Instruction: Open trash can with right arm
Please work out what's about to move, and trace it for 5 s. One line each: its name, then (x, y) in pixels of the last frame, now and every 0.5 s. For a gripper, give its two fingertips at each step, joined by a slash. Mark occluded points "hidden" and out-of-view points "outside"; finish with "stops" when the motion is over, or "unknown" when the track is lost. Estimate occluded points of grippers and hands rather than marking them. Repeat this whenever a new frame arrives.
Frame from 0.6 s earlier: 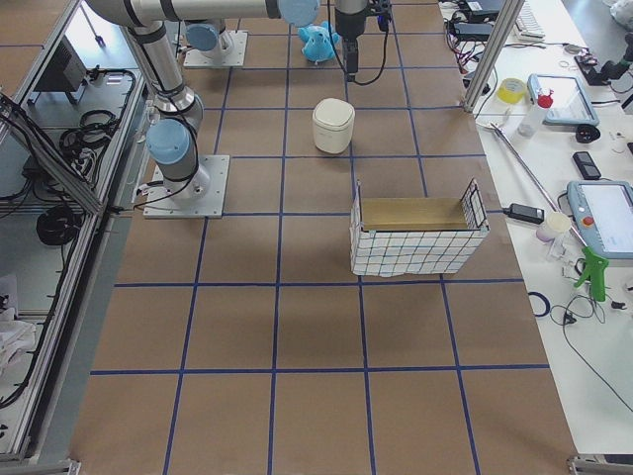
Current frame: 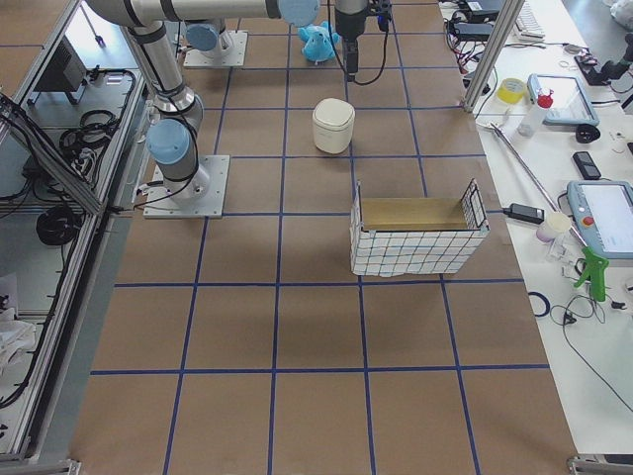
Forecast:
black robot gripper: (351, 80)/(351, 78) (350, 80)/(350, 78) (349, 79)/(349, 77) (347, 78)/(347, 76) (346, 84)/(346, 82) (345, 89)/(345, 87) (333, 97)/(333, 95) (326, 102)/(326, 100) (327, 104)/(327, 102) (328, 107)/(328, 105) (329, 114)/(329, 112)

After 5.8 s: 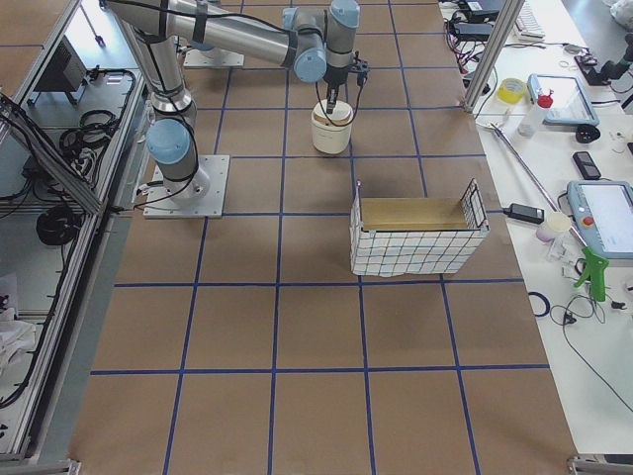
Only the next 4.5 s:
cream trash can lid: (332, 111) (336, 98) stops
black robot gripper: (329, 113)/(329, 111) (328, 97)/(328, 95) (332, 90)/(332, 88) (337, 85)/(337, 83) (341, 80)/(341, 78) (346, 79)/(346, 77) (350, 78)/(350, 76) (352, 78)/(352, 76) (348, 77)/(348, 75) (344, 76)/(344, 74)

